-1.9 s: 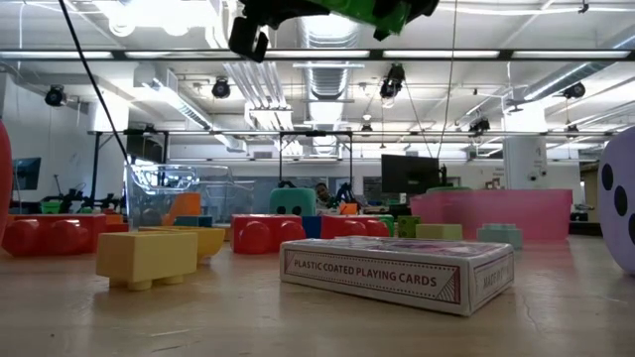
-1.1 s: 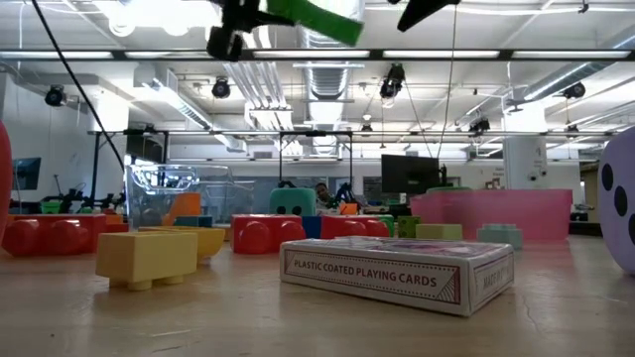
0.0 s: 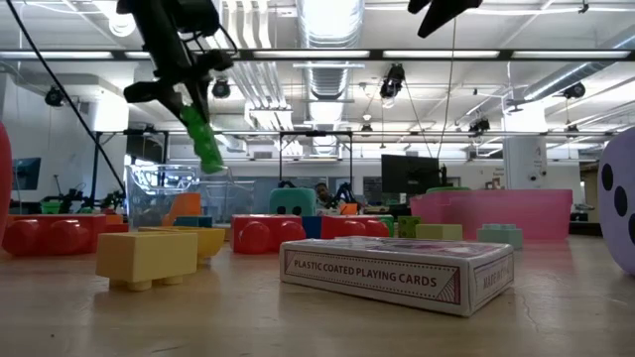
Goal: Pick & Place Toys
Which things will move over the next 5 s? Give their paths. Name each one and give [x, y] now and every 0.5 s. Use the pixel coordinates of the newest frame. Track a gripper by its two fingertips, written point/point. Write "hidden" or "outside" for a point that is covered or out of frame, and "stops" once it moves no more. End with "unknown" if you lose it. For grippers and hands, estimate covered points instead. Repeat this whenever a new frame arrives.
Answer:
green toy block: [201, 139] [195, 167] [186, 180] [172, 189] [167, 197] [160, 213] [158, 215] stops
robot's left gripper: [192, 129]/[205, 124] [190, 155]/[204, 154] [179, 165]/[192, 166] [165, 179]/[179, 181] [164, 183]/[181, 185] [159, 186]/[179, 188] [167, 187]/[175, 187] [167, 159]/[168, 159] [161, 139]/[162, 139] [147, 140]/[158, 125] [109, 156]/[121, 135]
robot's right gripper: [412, 15]/[421, 37] [429, 40]/[439, 57] stops

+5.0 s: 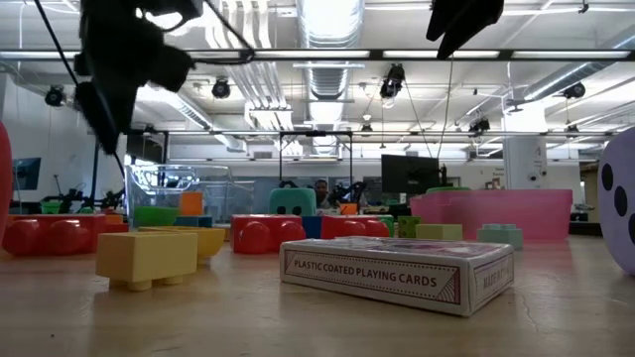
orange toy block: [73, 226] [73, 226] [73, 226] [73, 226] [73, 224] [97, 193] [159, 119] [203, 118] [203, 163] [197, 192] [197, 193]
robot's left gripper: [109, 156]/[121, 135] [75, 203]/[97, 191] [65, 225]/[81, 219] [61, 237]/[75, 233] [60, 244]/[71, 243] [82, 223]/[95, 218] [157, 135]/[169, 129] [197, 132]/[210, 127] [195, 174]/[208, 172] [187, 201]/[200, 201] [187, 202]/[200, 202]

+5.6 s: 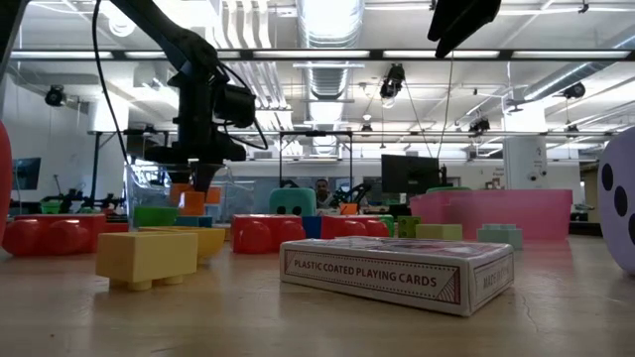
orange toy block: [195, 194] [196, 219] stops
robot's left gripper: [185, 202]/[198, 202] [178, 201]/[203, 203] [176, 200]/[201, 201] [187, 157]/[212, 150] [193, 113]/[210, 91] [217, 64]/[229, 18] stops
robot's right gripper: [432, 41]/[438, 57] [432, 41]/[438, 57] [432, 41]/[438, 57] [428, 41]/[440, 59] [468, 68]/[470, 92] [490, 162]/[514, 175] [551, 160]/[549, 188] outside/[600, 142] outside/[612, 154] outside outside

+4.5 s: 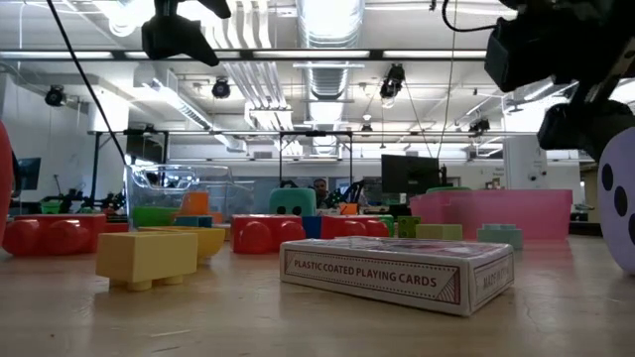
large purple die: [627, 201] [629, 197] [622, 173] [614, 148] [606, 123] [553, 82] [485, 96] [467, 126] [469, 148] [472, 182] [470, 196]
robot's right gripper: outside outside outside outside outside/[618, 111] [548, 45]/[544, 68] [488, 68]/[492, 80] [472, 104]/[478, 110] [468, 127]/[476, 131] [469, 162]/[477, 163] [463, 176]/[470, 176]

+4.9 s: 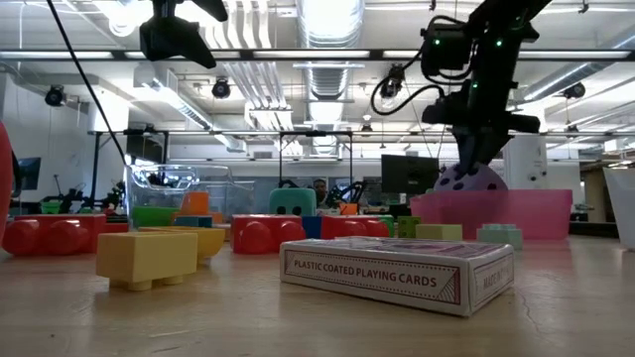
large purple die: [470, 195] [466, 198] [462, 201] [458, 204] [458, 205] [457, 207] stops
robot's left gripper: [214, 67]/[223, 23] [214, 67]/[224, 23] [214, 67]/[224, 23] [213, 67]/[224, 23] [213, 67]/[224, 23] [213, 67]/[224, 23] [213, 67]/[223, 23] [215, 65]/[223, 21] [223, 52]/[227, 4] [206, 10]/outside outside
robot's right gripper: [466, 174]/[473, 174] [452, 174]/[458, 174] [450, 184]/[455, 182] [453, 186]/[455, 183] [453, 187]/[454, 184] [453, 193]/[456, 182] [445, 171]/[453, 160] [449, 76]/[453, 98] [483, 25]/[481, 76] [449, 15]/[452, 79] [376, 95]/[404, 147]

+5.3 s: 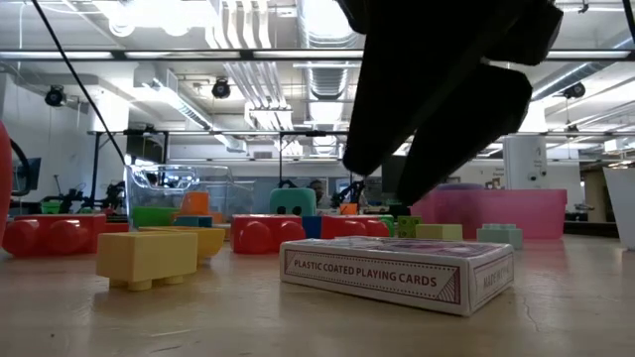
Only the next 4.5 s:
playing card box: [397, 273] [397, 273] [397, 273] [402, 272] [404, 271] [411, 259] [416, 261] stops
robot's right gripper: [356, 176]/[401, 203] [353, 224]/[400, 220] [320, 237]/[380, 223] [357, 280]/[407, 249] [371, 293]/[413, 264] [377, 266]/[408, 248] [391, 245]/[423, 232] [403, 214]/[429, 208] [398, 230]/[447, 219] [413, 284]/[447, 250]

